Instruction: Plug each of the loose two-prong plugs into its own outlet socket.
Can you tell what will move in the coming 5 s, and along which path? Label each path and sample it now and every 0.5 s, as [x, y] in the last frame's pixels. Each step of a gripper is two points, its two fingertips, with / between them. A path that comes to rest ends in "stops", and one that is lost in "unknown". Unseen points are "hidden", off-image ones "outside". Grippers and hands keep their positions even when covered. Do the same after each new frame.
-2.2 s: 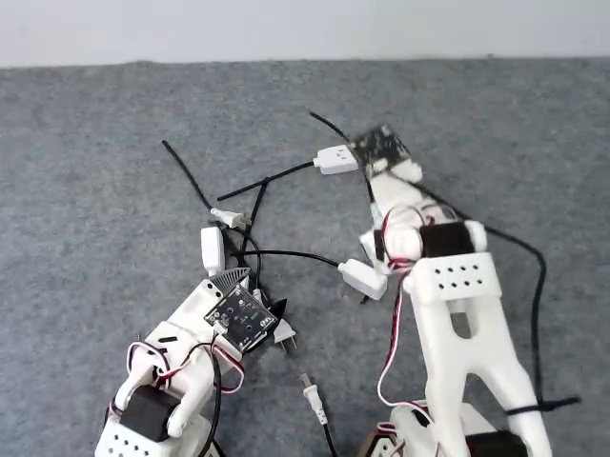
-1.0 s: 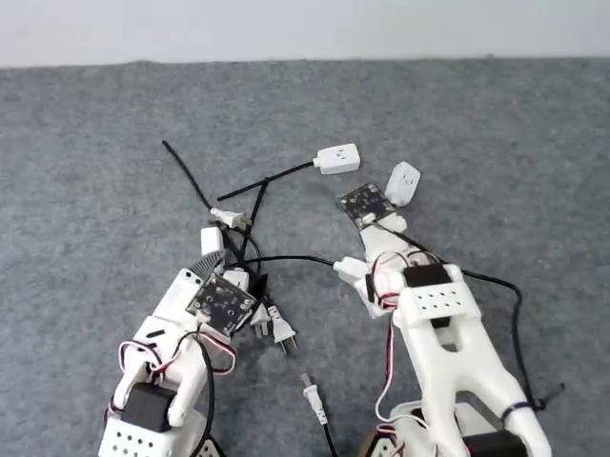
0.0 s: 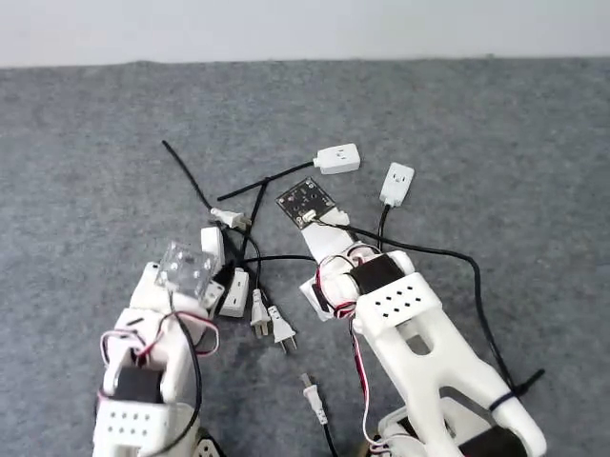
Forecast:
left gripper: [187, 248]/[234, 261] [154, 246]/[199, 253] [156, 246]/[204, 252] [146, 245]/[195, 247] [141, 242]/[190, 243] [141, 240]/[190, 240] [141, 239]/[190, 238] [141, 239]/[190, 237] [141, 239]/[191, 237] [148, 239]/[197, 239] [180, 245]/[227, 255]
right gripper: [315, 261]/[349, 240] [302, 242]/[336, 227] [279, 276]/[313, 257] [252, 308]/[285, 287] [243, 322]/[277, 301] [241, 329]/[277, 306] [242, 330]/[274, 308] [250, 328]/[272, 312] [255, 324]/[271, 313] [256, 290]/[271, 281] [254, 221]/[268, 212]

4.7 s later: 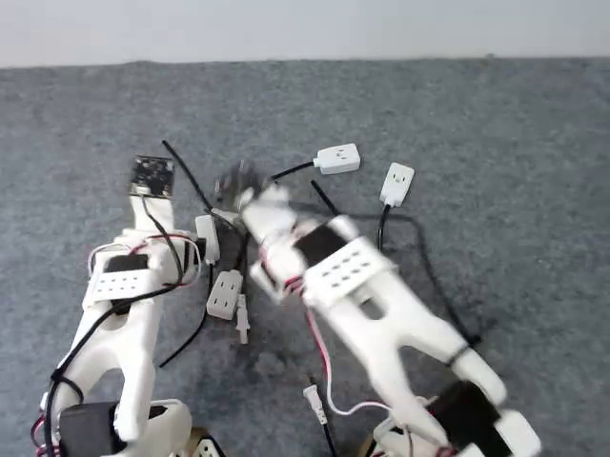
white two-prong plug with black cord: hidden [261, 181] [241, 173] [217, 164] [204, 178] [193, 197] [182, 218] [178, 233] [186, 239] [195, 245] [191, 254]
left gripper: [155, 239]/[204, 241] [197, 248]/[243, 265] [218, 244]/[264, 271] [235, 237]/[281, 272] [236, 239]/[281, 279] [234, 245]/[277, 288] [225, 258]/[271, 305] [219, 268]/[266, 317] [217, 275]/[265, 322] [216, 281]/[264, 327] [218, 284]/[263, 329]
right gripper: [256, 260]/[271, 251] [252, 195]/[267, 186] [231, 176]/[245, 164] [204, 168]/[220, 152] [196, 184]/[208, 166] [192, 206]/[200, 186] [180, 228]/[190, 208] [175, 243]/[187, 223] [182, 248]/[193, 228] [189, 253]/[200, 232] [187, 263]/[198, 241]

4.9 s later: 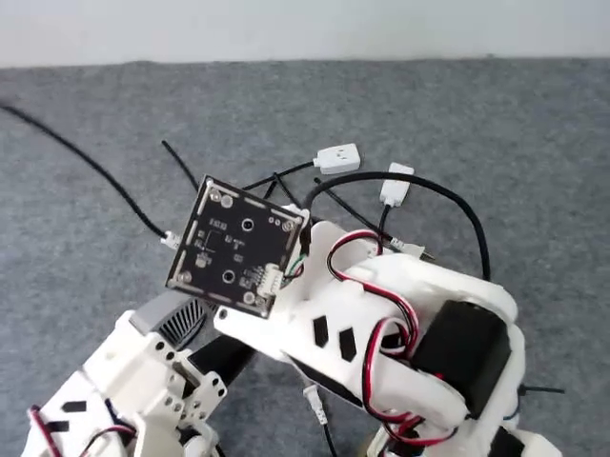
white two-prong plug with black cord: [191, 253] [191, 256] [208, 267] [212, 279] [200, 265] [181, 238] [136, 259] [139, 264] [150, 268] [159, 272] [160, 274]
left gripper: [218, 284]/[263, 329] [218, 284]/[264, 329] [212, 276]/[254, 324] [208, 268]/[246, 322] [198, 270]/[243, 328] [177, 281]/[243, 341] [183, 275]/[231, 337] [143, 296]/[221, 371] [150, 296]/[223, 367] [155, 294]/[224, 363] [158, 295]/[229, 364]
right gripper: [187, 263]/[198, 241] [187, 265]/[198, 243] [200, 275]/[212, 252] [202, 287]/[213, 264] [184, 271]/[195, 248] [152, 239]/[165, 214] [105, 264]/[116, 234] [109, 268]/[119, 240] [120, 273]/[130, 246] [130, 276]/[140, 250] [131, 279]/[141, 252]

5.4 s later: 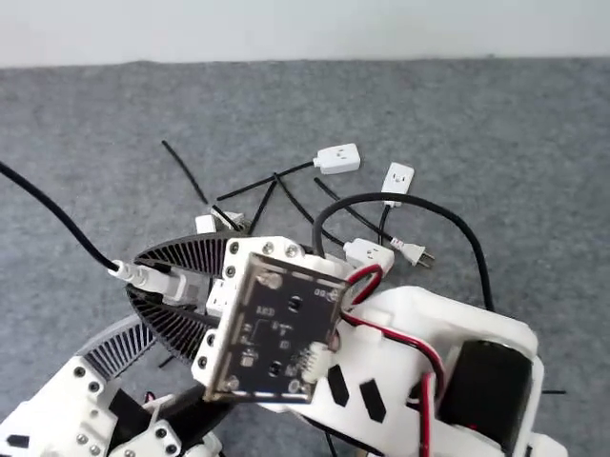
white two-prong plug with black cord: [153, 281] [156, 284] [169, 286] [187, 292] [221, 321] [234, 311] [240, 199] [235, 187] [231, 176] [227, 167] hidden
left gripper: [170, 312]/[240, 383] [191, 300]/[250, 381] [187, 296]/[247, 371] [190, 294]/[246, 364] [204, 276]/[245, 356] [213, 273]/[251, 343] [164, 214]/[220, 229] [139, 220]/[195, 230] [115, 225]/[170, 230] [89, 230]/[143, 229] [58, 233]/[112, 221]
right gripper: [127, 286]/[135, 258] [130, 289]/[138, 262] [141, 293]/[148, 262] [160, 299]/[163, 266] [196, 327]/[200, 300] [210, 319]/[219, 293] [217, 211]/[231, 193] [215, 198]/[230, 180] [213, 185]/[229, 167] [211, 178]/[228, 162] [205, 195]/[222, 186]

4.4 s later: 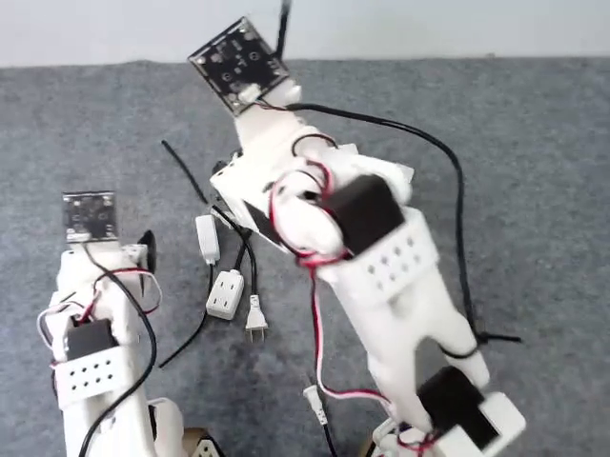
white two-prong plug with black cord: [227, 167] hidden hidden hidden hidden hidden hidden hidden hidden [209, 105] [194, 123]
left gripper: [95, 229]/[150, 230] [65, 232]/[118, 222] [39, 234]/[92, 215] [39, 234]/[92, 214] [33, 236]/[85, 216] [13, 241]/[62, 217] [7, 239]/[55, 214] [23, 228]/[75, 205] [79, 205]/[132, 190] [170, 186]/[221, 192] [205, 206]/[259, 232]
right gripper: [212, 174]/[229, 157] [206, 192]/[223, 181] [201, 212]/[218, 206] [197, 227]/[213, 218] [187, 249]/[200, 236] [181, 265]/[192, 251] [182, 259]/[193, 245] [184, 215]/[198, 202] [188, 149]/[205, 135] [188, 114]/[206, 95] [173, 133]/[191, 113]

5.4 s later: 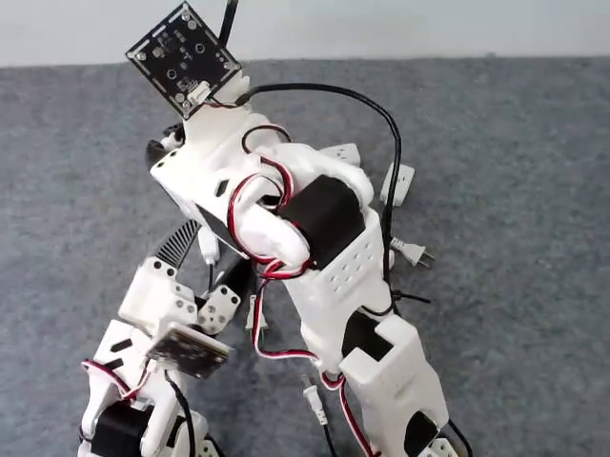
white two-prong plug with black cord: [171, 143] [168, 146] [159, 157] hidden hidden hidden hidden hidden [161, 198] stops
left gripper: [202, 217]/[255, 246] [190, 206]/[229, 232] [182, 209]/[206, 225] [175, 210]/[198, 227] [169, 211]/[193, 228] [169, 212]/[193, 229] [169, 213]/[193, 230] [171, 214]/[194, 231] [173, 214]/[196, 232] [165, 206]/[189, 226] [146, 194]/[170, 215]
right gripper: [149, 150]/[168, 129] [147, 154]/[166, 133] [140, 168]/[156, 147] [136, 175]/[151, 154] [142, 190]/[157, 169] [139, 192]/[154, 171] [136, 193]/[151, 172] [141, 198]/[155, 178] [156, 209]/[169, 188] [167, 212]/[178, 190] [167, 209]/[178, 189]

